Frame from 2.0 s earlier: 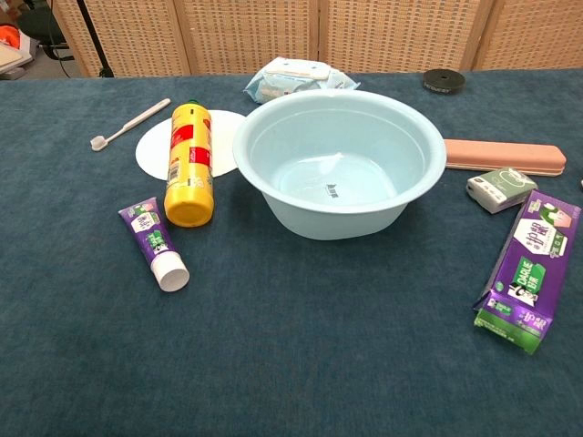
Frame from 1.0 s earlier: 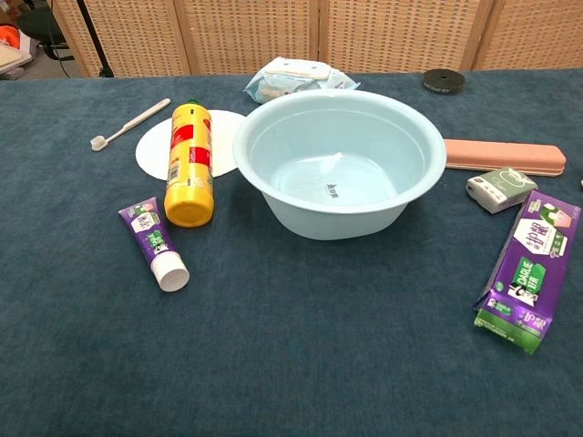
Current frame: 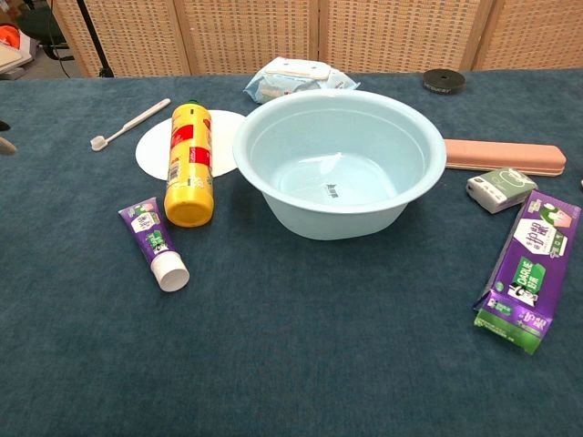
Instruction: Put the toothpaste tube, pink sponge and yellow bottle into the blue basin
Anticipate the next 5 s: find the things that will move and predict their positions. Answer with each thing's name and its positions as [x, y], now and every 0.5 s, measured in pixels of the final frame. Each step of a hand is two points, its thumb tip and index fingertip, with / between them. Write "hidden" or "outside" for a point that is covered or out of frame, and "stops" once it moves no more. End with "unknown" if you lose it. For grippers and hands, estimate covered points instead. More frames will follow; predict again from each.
purple toothpaste tube: [154, 244] [154, 244] [154, 244] [154, 244] [142, 251] [142, 231] [124, 155] [165, 82] [289, 95] [316, 185] [343, 177]
left robot hand: [0, 223]/[16, 151] [12, 244]/[93, 180] [60, 262]/[148, 208] [96, 273]/[171, 229] [119, 264]/[161, 240] [122, 246]/[161, 225] [120, 178]/[153, 155] [174, 109]/[199, 88] [287, 107]/[317, 77] [289, 128]/[343, 59] [213, 148]/[269, 55]

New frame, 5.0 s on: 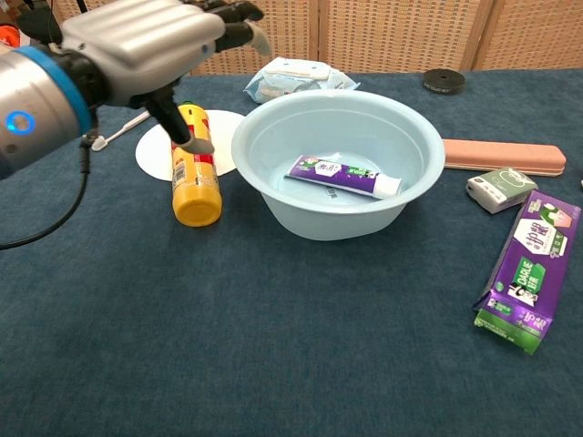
pink mesh bath sponge: hidden hidden hidden hidden hidden hidden hidden [581, 162] [541, 121] [428, 139] [362, 152]
left robot hand: [213, 148]/[269, 55] [37, 215]/[107, 104] outside [0, 259]/[10, 186] [0, 267]/[18, 194] [0, 269]/[22, 197] [0, 258]/[14, 183] [0, 248]/[8, 172] [0, 257]/[19, 182] stops
right robot hand: outside outside outside outside outside outside outside outside [526, 141]/[487, 91] [419, 170]/[380, 117] [373, 187]/[326, 120]

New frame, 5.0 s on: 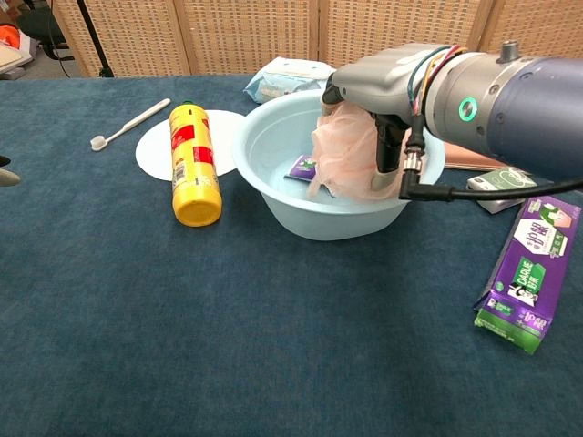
pink mesh bath sponge: [362, 152] [317, 168] stops
yellow bottle: [195, 164] [195, 164] [195, 164] [195, 164] [195, 164] [195, 164] [195, 164] [198, 163] [211, 162] [220, 163] [219, 164]
left robot hand: [0, 257]/[20, 180] [0, 257]/[20, 180] [0, 259]/[28, 183] [0, 253]/[47, 182] [15, 225]/[79, 161] [51, 192]/[124, 139] [84, 170]/[155, 126] [122, 159]/[184, 120] [158, 163]/[219, 118] [177, 173]/[236, 126] [188, 163]/[234, 130]
right robot hand: [373, 187]/[326, 120] [439, 146]/[381, 50] [581, 137]/[556, 41] outside outside outside outside outside outside outside outside

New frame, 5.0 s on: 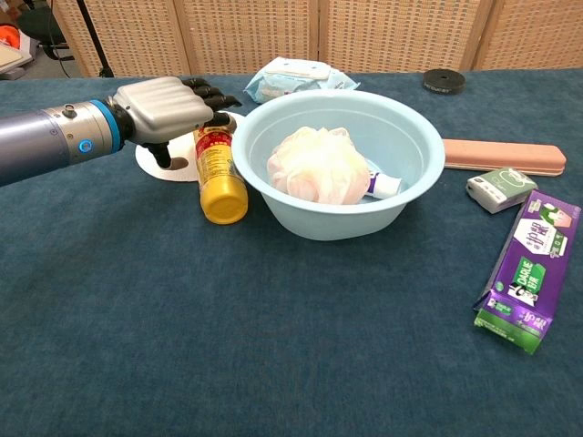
yellow bottle: [219, 164] [210, 170] [186, 151] [140, 89] [166, 55] [293, 98] [295, 117] [284, 133] stops
left robot hand: [188, 163]/[234, 130] [189, 169]/[225, 148] [167, 151]/[200, 128] [118, 96]/[154, 67] [143, 64]/[186, 35] [260, 95]/[304, 55] [259, 112]/[295, 76] [224, 109]/[276, 43] [151, 105]/[195, 23] [30, 163]/[78, 60] outside

